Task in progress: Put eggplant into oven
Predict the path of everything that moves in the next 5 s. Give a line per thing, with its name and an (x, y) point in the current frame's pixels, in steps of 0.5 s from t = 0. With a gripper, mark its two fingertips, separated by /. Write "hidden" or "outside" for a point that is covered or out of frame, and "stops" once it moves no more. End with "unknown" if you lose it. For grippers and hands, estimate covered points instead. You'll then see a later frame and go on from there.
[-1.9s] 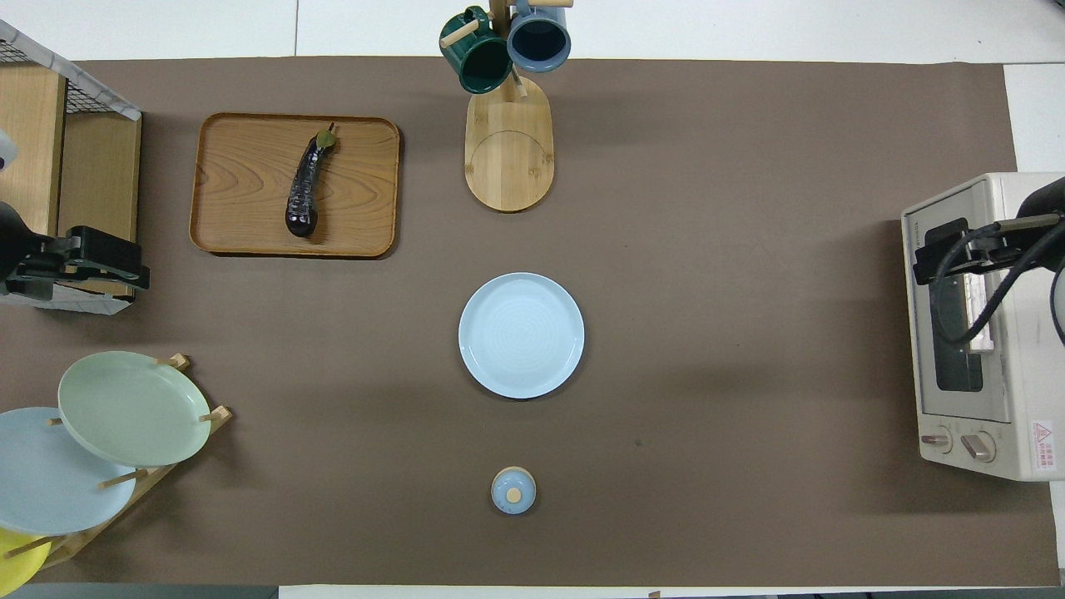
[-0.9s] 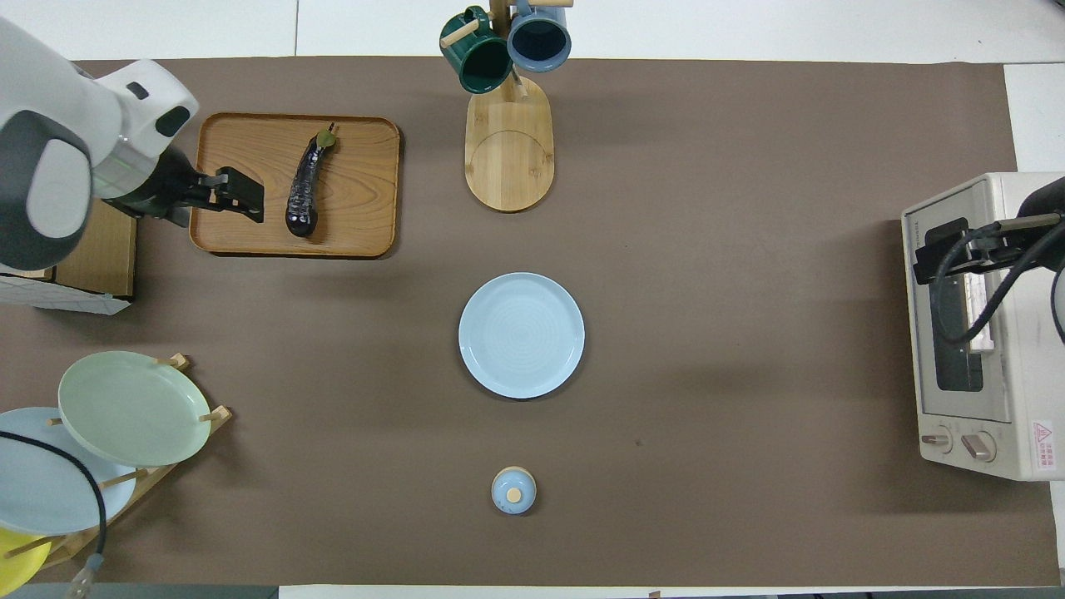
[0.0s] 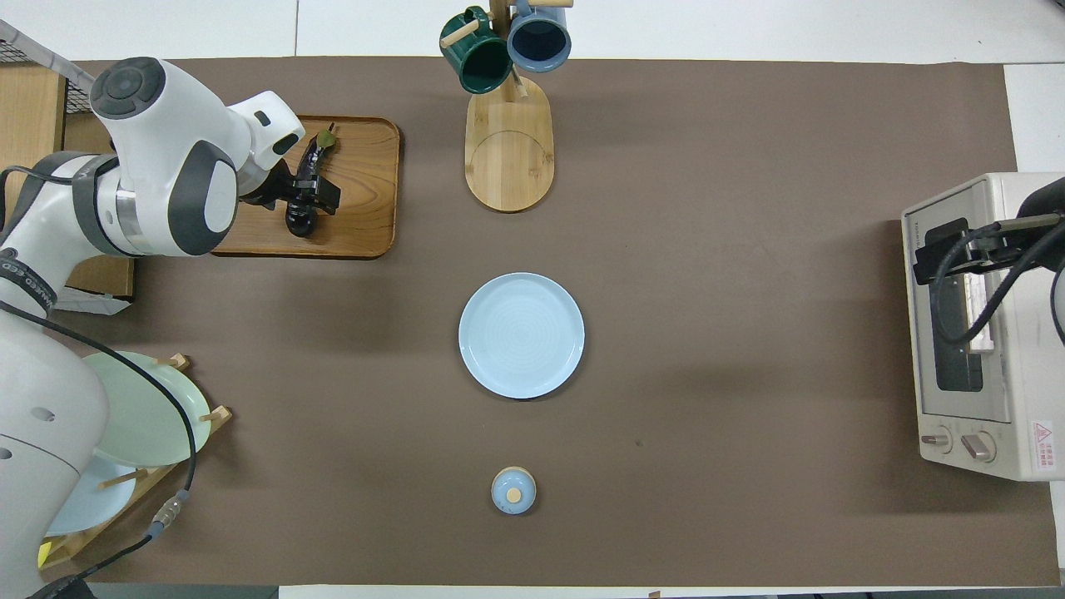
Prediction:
dark purple eggplant: (308, 181) (308, 181) (310, 183) (296, 189) (350, 231) (425, 281) (500, 332) (511, 340) stops
robot's left gripper: (328, 203)/(272, 200) (329, 206)/(275, 203) (321, 209)/(290, 207) (301, 211)/(273, 213) (416, 311)/(384, 313) (496, 363)/(467, 365) (523, 364)/(495, 366) (529, 357)/(477, 362) (410, 308)/(344, 317) (234, 277)/(160, 282) (171, 278)/(84, 282)
robot's right gripper: (1012, 263)/(923, 273) (1012, 263)/(923, 273) (1012, 263)/(923, 273) (1012, 263)/(923, 273) (1012, 263)/(923, 273) (1012, 263)/(923, 273) (1012, 263)/(923, 273) (1022, 264)/(932, 273) (1017, 264)/(927, 273) (971, 262)/(921, 268) (977, 271)/(977, 271)

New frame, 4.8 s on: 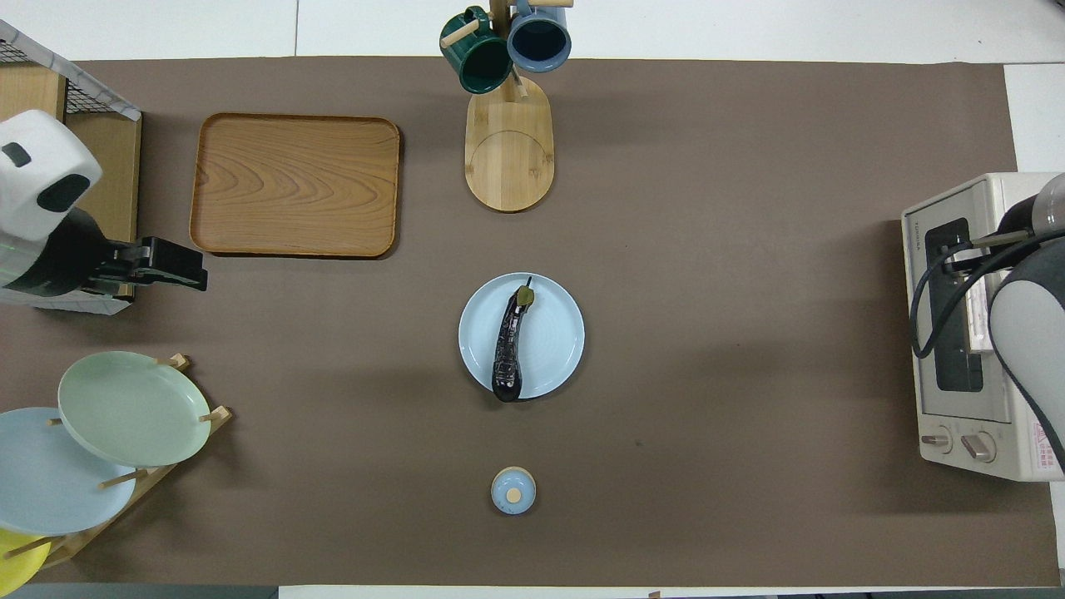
toaster oven door with glass window: (955, 303) (955, 303) (955, 303) (940, 303) (900, 306) (867, 310) stops
robot's left gripper: (193, 277)/(111, 281) (173, 270)/(87, 274) (183, 280)/(98, 283) (155, 292)/(63, 294) stops
robot's right gripper: (967, 265)/(959, 267) (987, 285)/(987, 285) (985, 294)/(984, 294) (956, 295)/(956, 295) (884, 299)/(884, 299) (801, 305)/(800, 305) (725, 309)/(724, 309) (534, 350)/(510, 352) (465, 349)/(439, 350) (467, 358)/(440, 359) (478, 362)/(458, 365)

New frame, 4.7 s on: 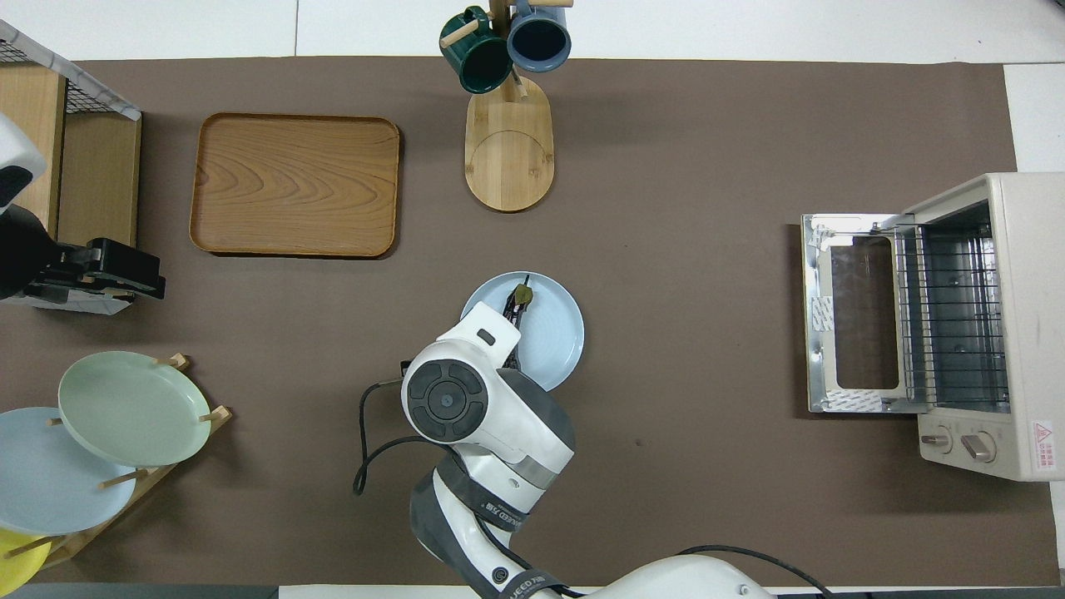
dark purple eggplant: (511, 341) (509, 340) (531, 353) (661, 333) (740, 321) hidden hidden hidden hidden (957, 308) (957, 308)
light blue plate: (521, 334) (521, 334) (542, 349) (671, 334) (751, 324) (912, 295) (940, 300) hidden hidden (945, 310) (945, 310)
robot's right gripper: (470, 357)/(447, 360) (478, 362)/(458, 365) (485, 362)/(482, 362) (576, 335)/(575, 335) (761, 304)/(759, 304) (856, 299)/(855, 299) (888, 311)/(886, 311) (907, 318)/(876, 323) (815, 299)/(811, 299) (779, 312)/(778, 312) (797, 314)/(797, 314)

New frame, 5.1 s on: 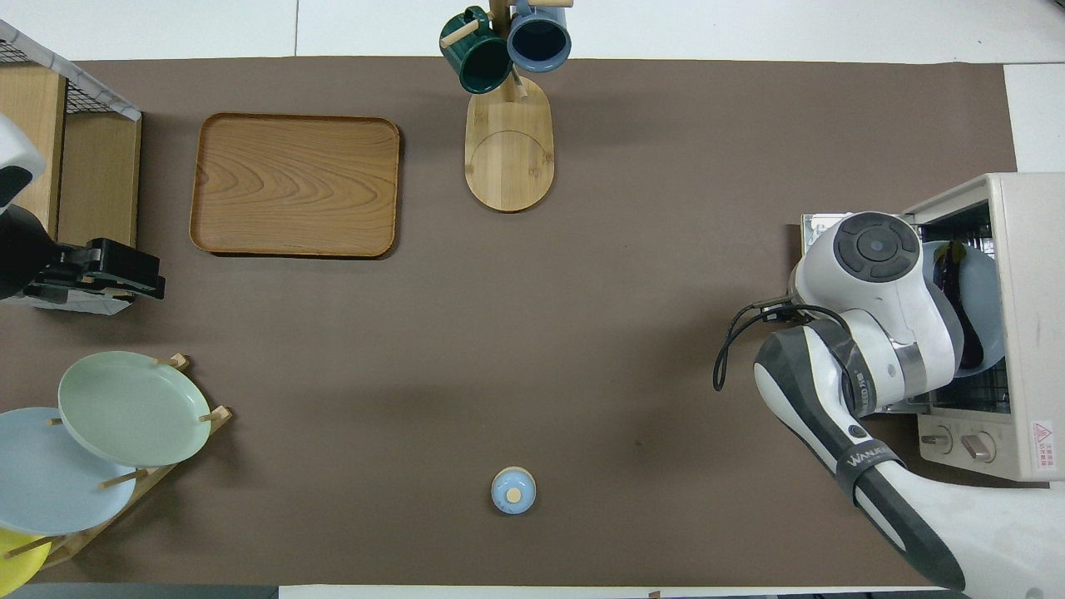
toaster oven door with glass window: (860, 313) (865, 311) (915, 306) (955, 303) stops
robot's right gripper: (799, 313)/(798, 313) (801, 311)/(801, 311) (880, 272)/(879, 273) (995, 264)/(994, 264) (979, 252)/(972, 255) (965, 253)/(947, 260) (961, 257)/(914, 272) (970, 262)/(889, 282) (964, 275)/(879, 288) (951, 270)/(864, 287) (966, 268)/(878, 283)

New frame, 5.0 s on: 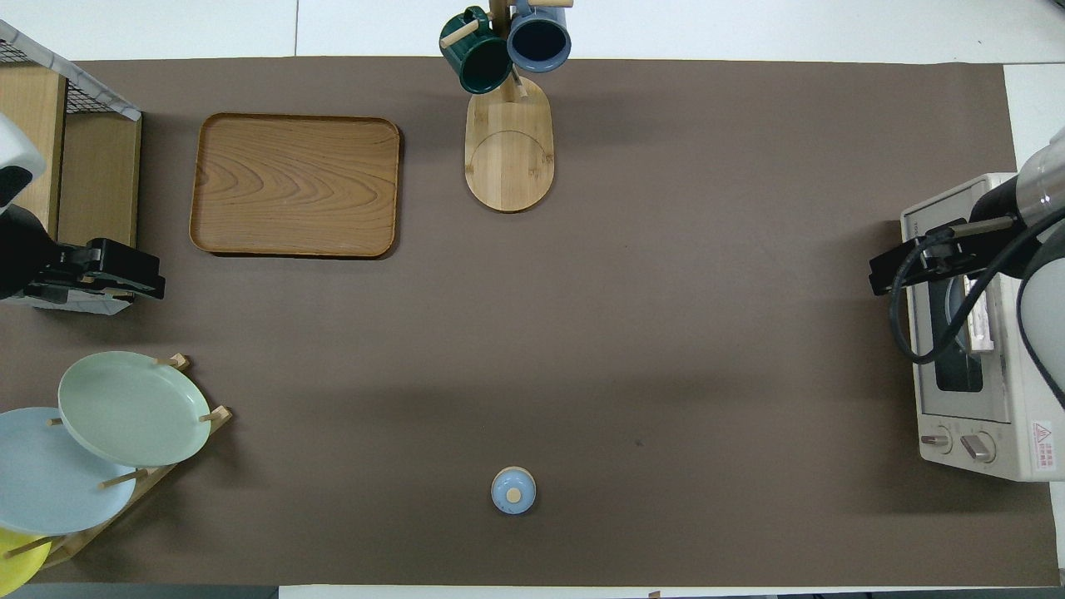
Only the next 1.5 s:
robot's right gripper: (967, 268)/(879, 283) (976, 265)/(886, 279) (986, 250)/(894, 258) (1016, 250)/(923, 254)

